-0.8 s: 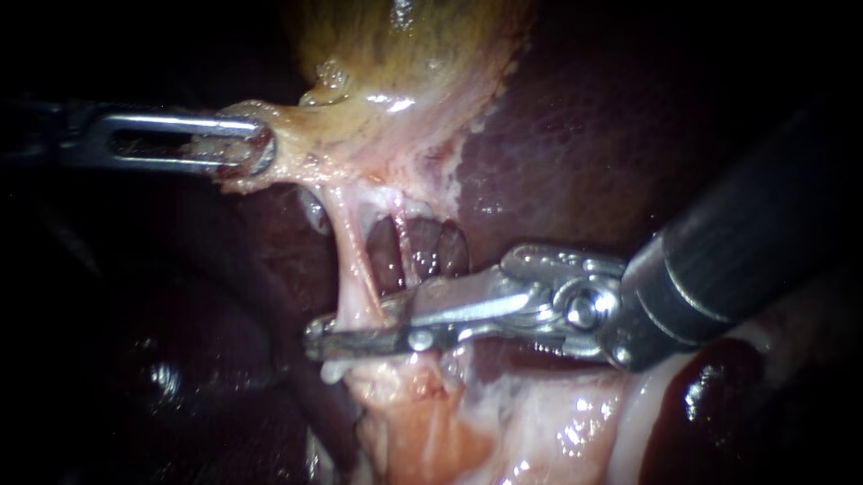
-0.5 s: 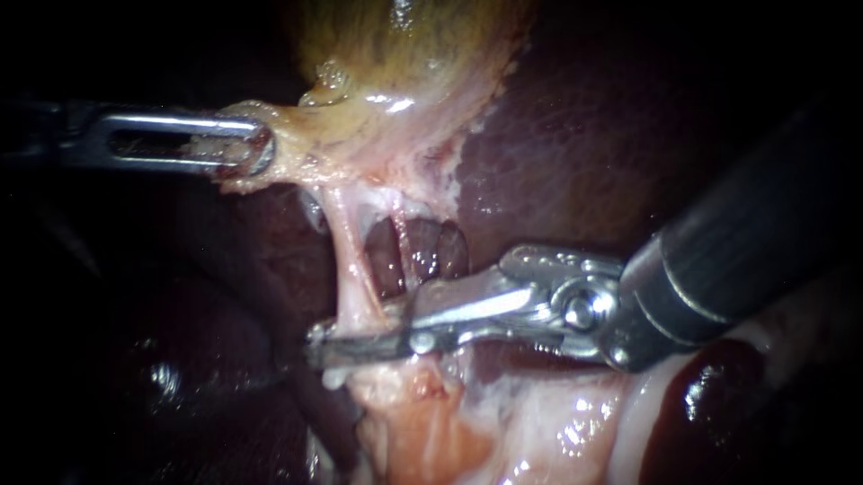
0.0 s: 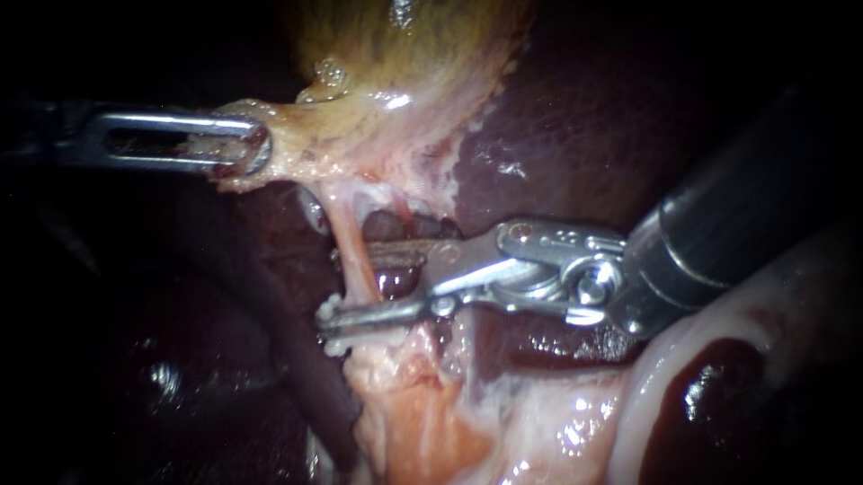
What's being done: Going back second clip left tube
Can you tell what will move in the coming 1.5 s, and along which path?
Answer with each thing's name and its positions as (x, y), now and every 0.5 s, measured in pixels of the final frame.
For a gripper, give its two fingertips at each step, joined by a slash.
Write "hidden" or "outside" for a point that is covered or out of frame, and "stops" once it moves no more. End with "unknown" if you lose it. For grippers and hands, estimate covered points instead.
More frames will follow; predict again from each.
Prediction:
left gripper: (270, 137)/(263, 155) (264, 136)/(257, 154) (268, 137)/(262, 155) (318, 149)/(311, 168)
right gripper: (318, 325)/(334, 255) (446, 327)/(445, 239) (522, 317)/(517, 227) (535, 316)/(531, 227)

